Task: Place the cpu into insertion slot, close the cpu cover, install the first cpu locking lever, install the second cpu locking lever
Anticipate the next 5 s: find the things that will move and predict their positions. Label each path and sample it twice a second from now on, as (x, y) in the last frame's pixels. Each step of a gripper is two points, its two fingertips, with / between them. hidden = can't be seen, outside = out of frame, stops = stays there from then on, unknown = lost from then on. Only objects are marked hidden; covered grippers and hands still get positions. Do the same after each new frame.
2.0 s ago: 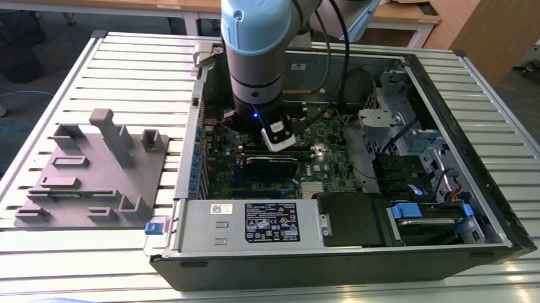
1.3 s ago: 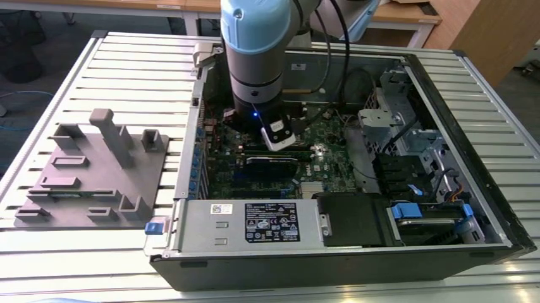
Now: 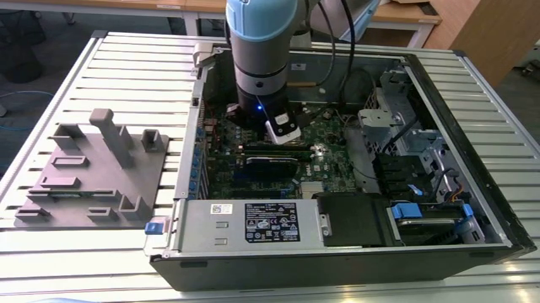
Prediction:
gripper: (263, 139)/(263, 139) (266, 138)/(266, 138) (269, 138)/(269, 138) (270, 136)/(270, 136) (272, 133)/(272, 133) (277, 132)/(277, 132) (282, 131)/(281, 131) stops

